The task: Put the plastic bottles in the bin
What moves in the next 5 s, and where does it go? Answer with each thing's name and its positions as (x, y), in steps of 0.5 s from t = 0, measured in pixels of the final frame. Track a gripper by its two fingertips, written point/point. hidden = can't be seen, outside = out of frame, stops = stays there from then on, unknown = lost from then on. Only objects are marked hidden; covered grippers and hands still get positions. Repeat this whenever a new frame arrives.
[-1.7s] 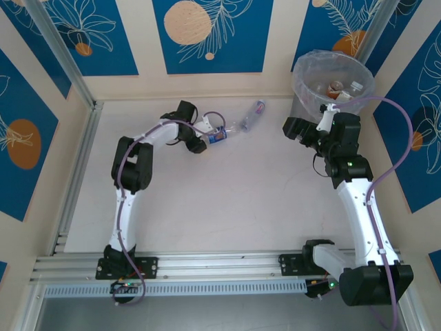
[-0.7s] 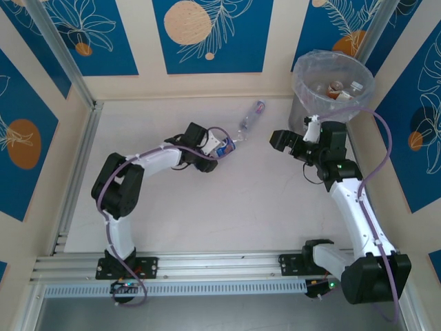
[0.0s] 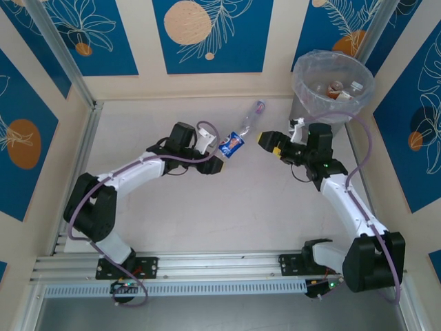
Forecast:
Pepsi bottle with blue label: (234, 141) (241, 143) (243, 145) (245, 144) (249, 144) (253, 143) (260, 138) (281, 114) (305, 91) (323, 77) (329, 77)
robot's left gripper: (216, 161)/(224, 166) (226, 163)/(232, 168) (228, 163)/(234, 168) (229, 163)/(235, 168) (228, 159)/(237, 167) (220, 151)/(233, 162) (195, 146)/(216, 153) (182, 146)/(205, 148) stops
robot's right gripper: (257, 138)/(270, 146) (244, 136)/(256, 142) (242, 131)/(251, 136) (245, 132)/(252, 134) (246, 133)/(254, 135) (251, 132)/(260, 133) (258, 128)/(269, 127) (272, 109)/(285, 107) (307, 75)/(325, 73) (324, 54)/(343, 52) (339, 49)/(359, 46)

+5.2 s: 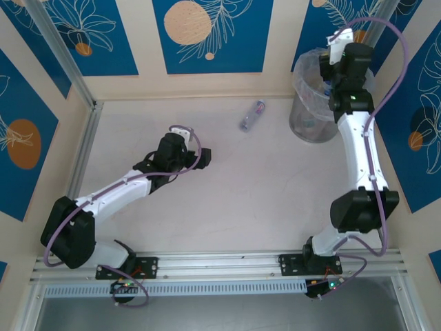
robot's left gripper: (183, 149)/(206, 151) (183, 150)/(206, 152) (183, 151)/(206, 153) (183, 152)/(206, 155) (184, 154)/(207, 157) (187, 154)/(209, 157) (192, 152)/(214, 156) (189, 151)/(211, 152) (176, 154)/(198, 152) (173, 154)/(196, 152) (172, 155)/(195, 152)
robot's right gripper: (329, 55)/(348, 51) (316, 60)/(344, 50) (308, 67)/(337, 58) (339, 73)/(368, 82) (326, 71)/(350, 83) (310, 66)/(333, 75) (291, 64)/(315, 68) (252, 91)/(274, 96) (247, 102)/(267, 109) (245, 108)/(265, 115) (243, 118)/(260, 122)

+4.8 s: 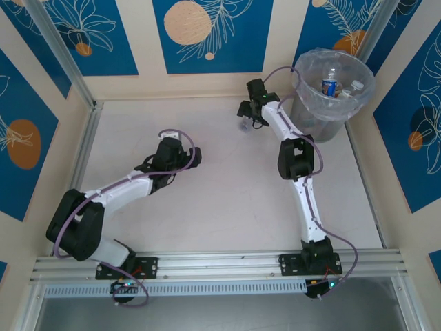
clear bottle with white cap: (252, 116) (255, 116) (257, 114) (258, 105) (264, 96) (294, 80) (322, 65) (341, 58) (353, 54) hidden hidden
robot's left gripper: (172, 154)/(195, 151) (172, 155)/(194, 152) (172, 155)/(194, 152) (172, 154)/(195, 150) (197, 148)/(216, 152) (213, 143)/(229, 152) (213, 143)/(230, 152) (214, 143)/(230, 152) (214, 145)/(231, 153) (214, 145)/(231, 153) (189, 140)/(211, 144)
robot's right gripper: (244, 114)/(262, 120) (245, 120)/(259, 123) (250, 121)/(259, 122) (253, 113)/(262, 114) (256, 106)/(264, 106) (279, 94)/(287, 94) (314, 76)/(323, 78) (341, 72)/(352, 74) (339, 67)/(354, 68) (339, 67)/(362, 68) (323, 68)/(353, 71)

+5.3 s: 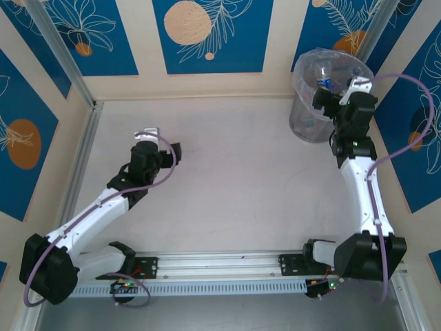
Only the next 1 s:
robot's left gripper: (148, 146)/(174, 144) (108, 171)/(134, 166) (125, 164)/(149, 163)
robot's right gripper: (325, 89)/(353, 97) (299, 144)/(322, 150) (288, 156)/(310, 159)

